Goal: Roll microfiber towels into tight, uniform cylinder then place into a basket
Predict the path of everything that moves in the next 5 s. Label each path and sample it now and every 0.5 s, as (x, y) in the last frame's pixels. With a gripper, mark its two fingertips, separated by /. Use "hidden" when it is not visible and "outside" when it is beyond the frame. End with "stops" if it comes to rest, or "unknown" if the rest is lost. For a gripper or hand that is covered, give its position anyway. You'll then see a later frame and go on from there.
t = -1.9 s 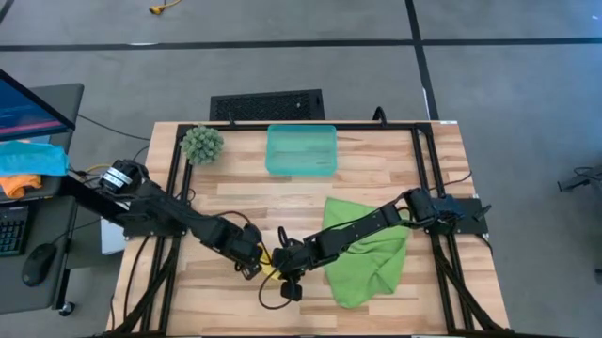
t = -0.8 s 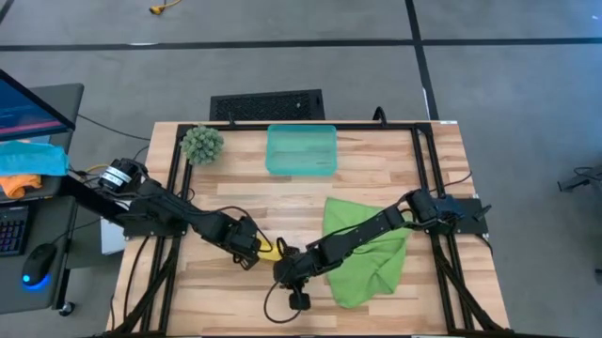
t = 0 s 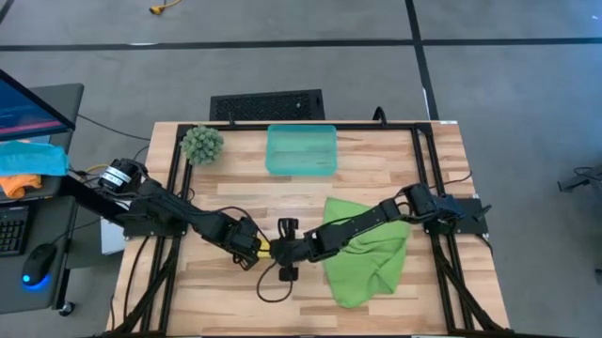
robot's left gripper: (243, 250)/(243, 250) (242, 250)/(244, 252) (244, 253)/(247, 258) (240, 247)/(243, 252) (255, 250)/(256, 257) stops
robot's right gripper: (273, 248)/(273, 248) (277, 246)/(277, 246) (280, 248)/(280, 248) (282, 248)/(282, 248) (282, 248)/(282, 248) (282, 248)/(283, 248) (283, 251)/(283, 249) (296, 238)/(296, 236) (328, 230)/(328, 229) (305, 238)/(306, 234) (287, 245)/(292, 232)

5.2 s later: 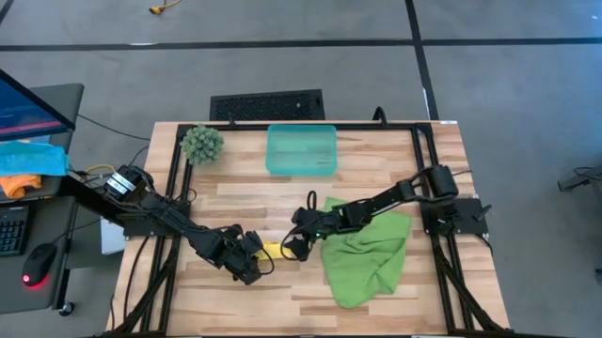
yellow rolled towel: (269, 250) (269, 250) (269, 250) (269, 249) (267, 249) (267, 249) (267, 249) (267, 249) (270, 243) (272, 237) (276, 226)
robot's left gripper: (253, 253)/(256, 259) (253, 253)/(256, 259) (255, 251)/(257, 257) (259, 249)/(261, 255) (247, 235)/(249, 241) (237, 233)/(242, 240) (245, 236)/(252, 247) (249, 239)/(254, 247) (255, 245)/(255, 247) (257, 246)/(257, 247) (266, 224)/(266, 225)
robot's right gripper: (283, 246)/(288, 233) (280, 254)/(285, 242) (283, 253)/(286, 247) (286, 251)/(286, 251) (286, 251)/(286, 250) (286, 251)/(286, 250) (286, 251)/(286, 250) (286, 251)/(286, 250) (286, 251)/(286, 250) (286, 248)/(286, 247) (293, 223)/(293, 222)

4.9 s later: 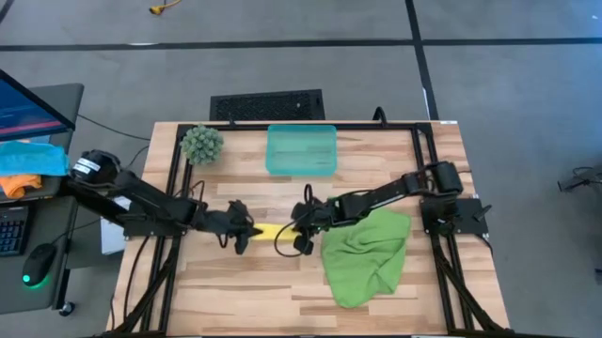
yellow rolled towel: (275, 232) (283, 201) (291, 170) (296, 159) (298, 160) (300, 162) (301, 163) stops
robot's left gripper: (263, 230)/(263, 230) (276, 191)/(276, 192) (277, 163)/(278, 163) (286, 155)/(286, 156) (285, 161)/(285, 162) (286, 162)/(286, 163) (285, 158)/(288, 163) (287, 153)/(290, 158) (283, 152)/(286, 158) (274, 164)/(277, 171) (281, 216)/(282, 224)
robot's right gripper: (293, 229)/(293, 228) (297, 198)/(297, 198) (302, 166)/(302, 166) (313, 149)/(313, 149) (315, 158)/(315, 158) (316, 160)/(317, 159) (319, 161)/(319, 160) (318, 163)/(319, 160) (317, 162)/(322, 153) (330, 186)/(333, 178) (335, 246)/(337, 237)

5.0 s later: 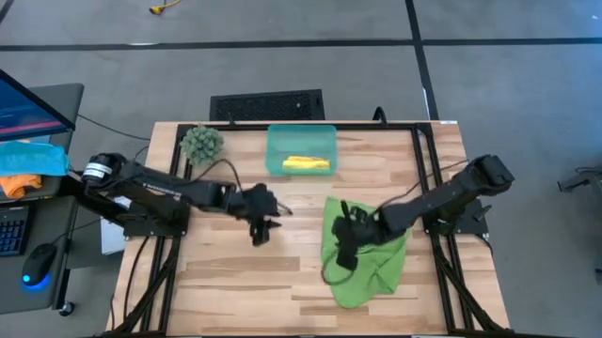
green microfiber towel: (364, 251) (364, 251) (364, 251) (363, 250) (354, 246) (342, 240) (342, 240) (342, 240) (342, 240) (340, 240) (332, 238)
robot's left gripper: (281, 216)/(282, 224) (285, 227)/(286, 236) (282, 230)/(282, 240) (276, 227)/(277, 236) (277, 226)/(277, 235) (277, 226)/(278, 235) (291, 229)/(291, 238) (307, 233)/(307, 242) (303, 233)/(303, 241) (294, 228)/(295, 236) (285, 225)/(286, 233)
robot's right gripper: (335, 246)/(337, 237) (329, 248)/(332, 241) (326, 228)/(329, 223) (330, 214)/(335, 209) (304, 219)/(308, 214) (296, 215)/(300, 209) (339, 233)/(342, 226) (366, 245)/(369, 239) (390, 243)/(393, 237) (382, 242)/(385, 239) (368, 254)/(370, 250)

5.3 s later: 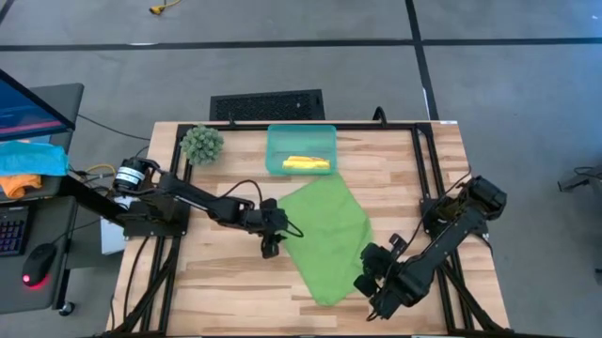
green microfiber towel: (326, 238) (326, 238) (326, 238) (327, 238) (328, 238) (329, 238) (329, 238) (329, 238) (331, 238) (333, 239) (339, 240)
robot's right gripper: (364, 257)/(367, 253) (353, 262)/(359, 252) (358, 266)/(363, 257) (359, 267)/(363, 258) (361, 265)/(365, 257) (364, 262)/(364, 261) (366, 262)/(366, 261) (364, 262)/(366, 259) (369, 259)/(370, 258) (384, 254)/(384, 254) (397, 265)/(400, 262)

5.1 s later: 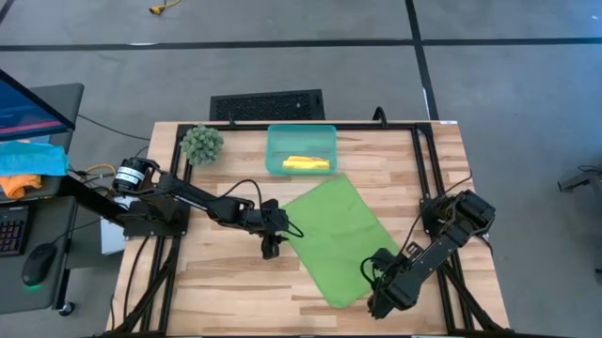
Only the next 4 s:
green microfiber towel: (340, 240) (340, 240) (340, 240) (340, 240) (340, 240) (337, 241) (333, 241) (311, 245) (303, 248)
robot's left gripper: (288, 230)/(289, 239) (300, 237)/(299, 245) (309, 249)/(308, 259) (316, 250)/(316, 260) (336, 273)/(334, 282) (332, 280)/(330, 289) (306, 278)/(304, 286) (273, 273)/(270, 281) (268, 278)/(264, 287)
robot's right gripper: (396, 265)/(400, 261) (391, 254)/(399, 247) (361, 223)/(370, 215) (356, 206)/(365, 200) stops

